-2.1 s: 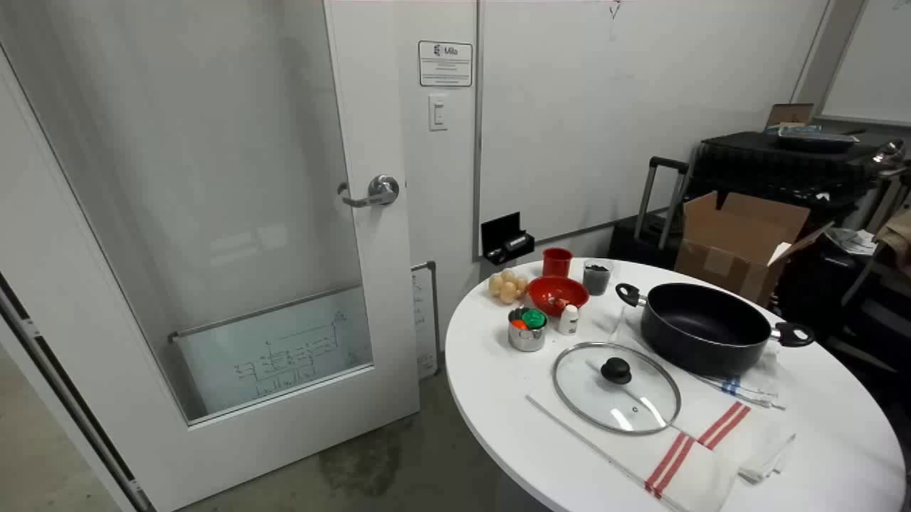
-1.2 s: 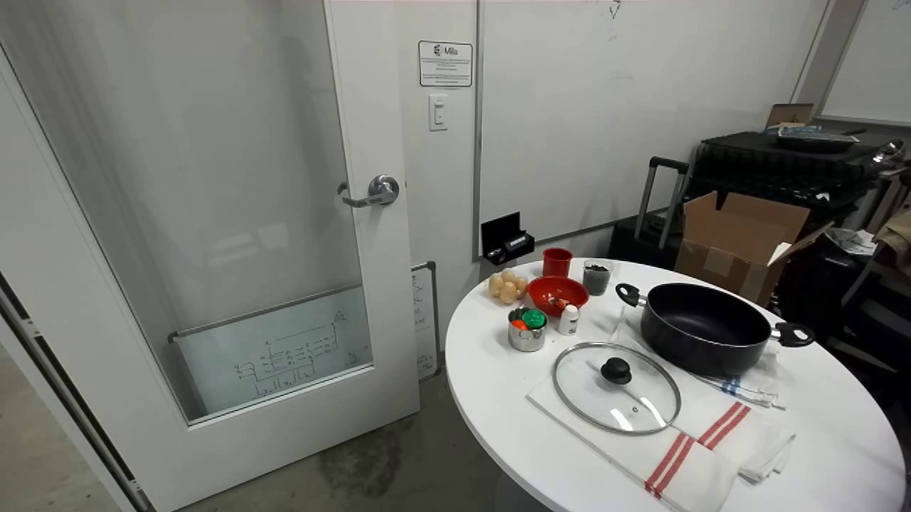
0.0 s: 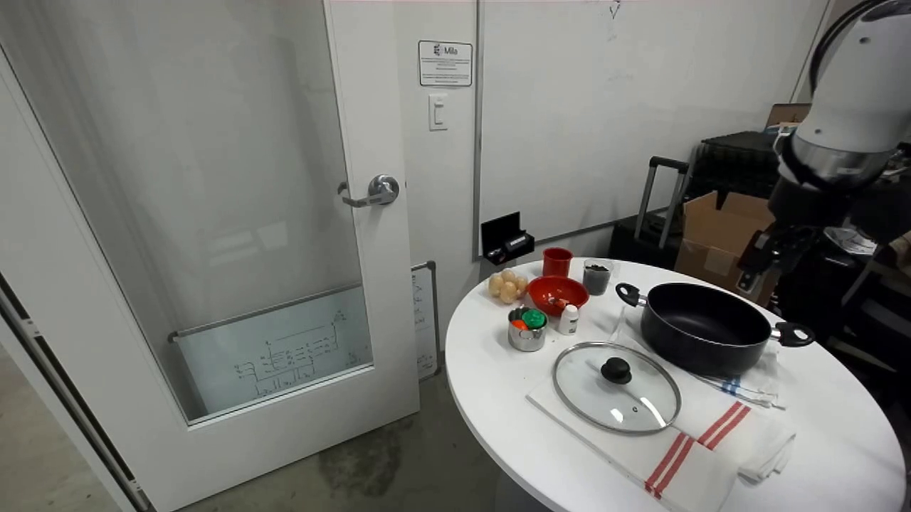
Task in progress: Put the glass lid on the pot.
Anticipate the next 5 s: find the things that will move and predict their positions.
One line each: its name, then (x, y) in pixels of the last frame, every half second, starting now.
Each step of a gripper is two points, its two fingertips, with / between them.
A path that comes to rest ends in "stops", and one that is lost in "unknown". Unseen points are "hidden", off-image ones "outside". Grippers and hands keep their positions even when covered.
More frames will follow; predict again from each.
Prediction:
glass lid with black knob: (616, 387) (616, 387) (616, 387) (616, 387) (616, 387) (616, 387) (616, 384) (614, 380) (615, 373) (628, 342) (641, 311)
gripper: (778, 269)/(743, 288) (705, 302)/(670, 321) (657, 334)/(622, 350) (642, 340)/(608, 352) (636, 354)/(602, 365) (637, 362)/(603, 373) (628, 368)/(605, 375) (624, 367)/(605, 373) (621, 356)/(602, 362) (627, 333)/(608, 338) (649, 293)/(629, 297)

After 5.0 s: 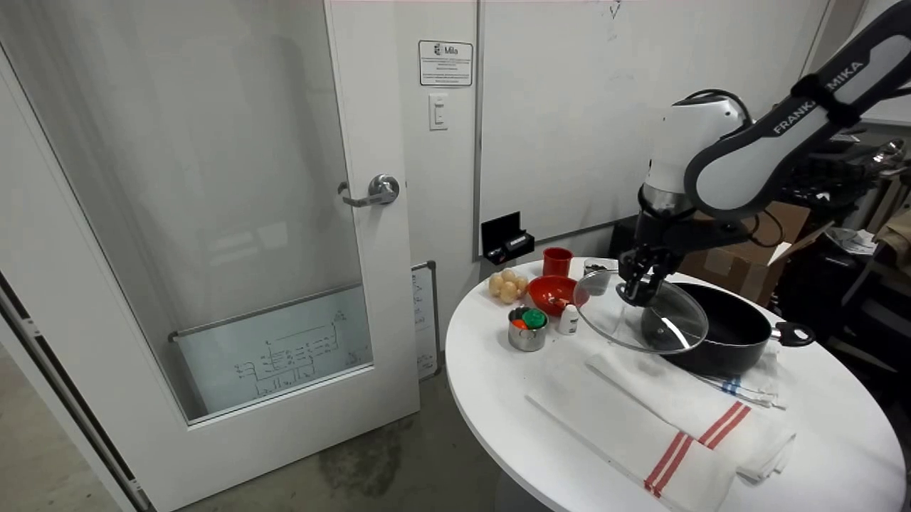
glass lid with black knob: (641, 311) (681, 291) (709, 284) (720, 289) (718, 302) (713, 307) (709, 310) stops
gripper: (649, 293)/(629, 297) (691, 270)/(670, 273) (722, 266)/(700, 267) (733, 275)/(709, 275) (730, 287)/(706, 286) (726, 292)/(702, 291) (720, 295)/(697, 293) (720, 296)/(697, 294) (717, 301)/(694, 299) (720, 300)/(687, 296) (725, 283)/(681, 277)

